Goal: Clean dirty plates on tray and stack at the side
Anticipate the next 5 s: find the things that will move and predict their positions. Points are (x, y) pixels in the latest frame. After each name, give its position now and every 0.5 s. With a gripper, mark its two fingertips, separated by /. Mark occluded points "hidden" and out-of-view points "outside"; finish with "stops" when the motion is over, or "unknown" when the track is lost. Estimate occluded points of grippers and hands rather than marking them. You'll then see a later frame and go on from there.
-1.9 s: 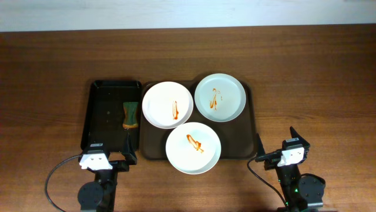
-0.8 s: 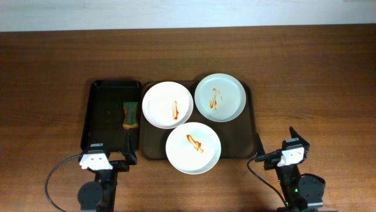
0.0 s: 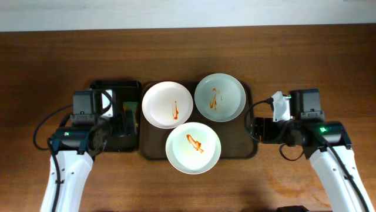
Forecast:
green and yellow sponge: (130, 115) (130, 118) (129, 121) (127, 121) (124, 107) (125, 103) (185, 126) (207, 140) (194, 138) (177, 131) (202, 145)
robot's left gripper: (102, 120)/(131, 115) (122, 108)/(134, 106) (127, 114)/(127, 114) (127, 121)/(127, 121) (113, 64)/(113, 64) (122, 104)/(122, 104) (186, 121)/(186, 121) (207, 135)/(207, 135) (201, 132)/(201, 132) (175, 125)/(175, 125) (207, 141)/(207, 141)
robot's right gripper: (246, 130)/(270, 131) (216, 135)/(237, 133) (218, 136)/(236, 135) (221, 140)/(222, 140) stops

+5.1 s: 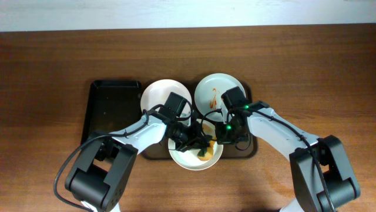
green and yellow sponge: (206, 148) (178, 135) (144, 123) (133, 121) (129, 121) (126, 121) (126, 121) (127, 121) (161, 115) (213, 132) (210, 134)
cream white plate: (196, 144) (195, 144) (215, 134) (246, 124) (280, 114) (299, 109) (297, 111) stops
pale blue plate: (220, 98) (220, 98) (220, 98) (220, 98) (220, 98) (220, 98) (220, 99) (219, 107) (217, 127) (212, 130) (212, 130)
robot's left gripper: (209, 144)/(209, 144) (180, 132)/(180, 132) (134, 115)/(134, 115) (119, 114)/(119, 114) (119, 114)/(119, 114) (119, 114)/(119, 114) (120, 115)/(120, 115) (120, 116)/(120, 116) (166, 104)/(166, 104) (217, 129)/(217, 129) (216, 131)/(216, 131)
robot's right gripper: (220, 141)/(221, 141) (220, 141)/(221, 141) (241, 126)/(241, 126) (229, 107)/(229, 107) (302, 104)/(303, 104) (288, 103)/(298, 109) (208, 109)/(220, 109) (240, 109)/(245, 111) (237, 135)/(238, 135) stops

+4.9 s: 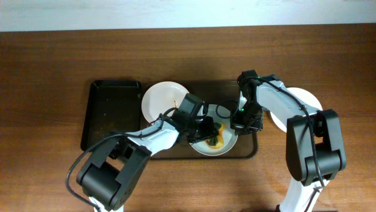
green and yellow sponge: (216, 136) (183, 125) (134, 118) (129, 118) (128, 118) (128, 118) (128, 118) (128, 118) (128, 118) (130, 117) (133, 117)
pale blue plate: (212, 130) (216, 125) (243, 106) (287, 101) (296, 108) stops
pinkish white plate: (167, 105) (167, 105) (167, 105) (167, 105) (167, 105) (167, 105) (173, 113) (177, 111) (177, 113) (185, 122) (197, 126)
robot's left gripper: (218, 131)/(218, 131) (190, 115)/(190, 115) (124, 111)/(124, 111) (122, 111)/(122, 111) (122, 111)/(122, 111) (122, 112)/(122, 112) (122, 112)/(122, 112) (122, 113)/(122, 113) (122, 113)/(122, 113) (122, 113)/(122, 113) (130, 111)/(130, 111)
robot's right gripper: (237, 135)/(237, 135) (237, 135)/(237, 135) (264, 106)/(264, 106) (303, 102)/(303, 102) (289, 100)/(303, 108) (196, 94)/(210, 90) (203, 122)/(203, 122) (198, 105)/(207, 104) (168, 128)/(185, 142) (195, 133)/(196, 134) (222, 130)/(230, 131)

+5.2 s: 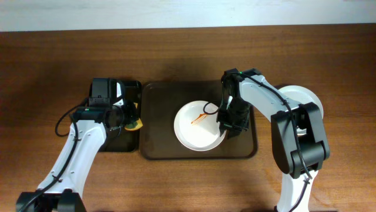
green and yellow sponge: (133, 117) (143, 117) (191, 119) (176, 123) (163, 116) (165, 119) (141, 112) (125, 114) (121, 114) (121, 114) (119, 119)
pinkish white plate: (200, 125) (193, 124) (192, 130) (192, 130) (191, 131) (192, 130) (202, 121) (224, 94) (264, 97) (294, 109) (296, 110)
robot's left gripper: (130, 111)/(130, 111) (138, 109)/(138, 109) (194, 115)/(194, 115) (171, 122)/(171, 122) (170, 112)/(170, 112) (167, 114)/(167, 114) (118, 107)/(118, 107) (113, 108)/(113, 108) (113, 108)/(113, 108) (114, 107)/(114, 107) (107, 112)/(131, 113)
robot's right gripper: (221, 136)/(227, 138) (217, 127)/(217, 127) (215, 127)/(215, 127) (215, 128)/(215, 128) (216, 128)/(216, 128) (213, 128)/(213, 128) (233, 112)/(233, 112) (247, 96)/(247, 96) (289, 99)/(289, 99) (301, 107)/(319, 119) (264, 107)/(283, 112)

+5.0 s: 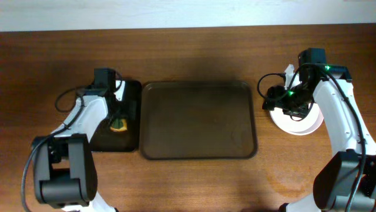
robot's left gripper: (106, 108)/(130, 109) (115, 110)/(123, 110) (98, 96)/(122, 96) (93, 124)/(126, 123) (91, 126)/(125, 126) (92, 126)/(126, 127) (92, 126)/(126, 127) (90, 131)/(125, 132) (96, 132)/(129, 133) stops
robot's right gripper: (264, 107)/(283, 112) (264, 107)/(283, 112) (265, 103)/(292, 107) (271, 133)/(304, 135) (273, 136)/(307, 139) (270, 127)/(301, 127) (261, 132)/(291, 130) stops

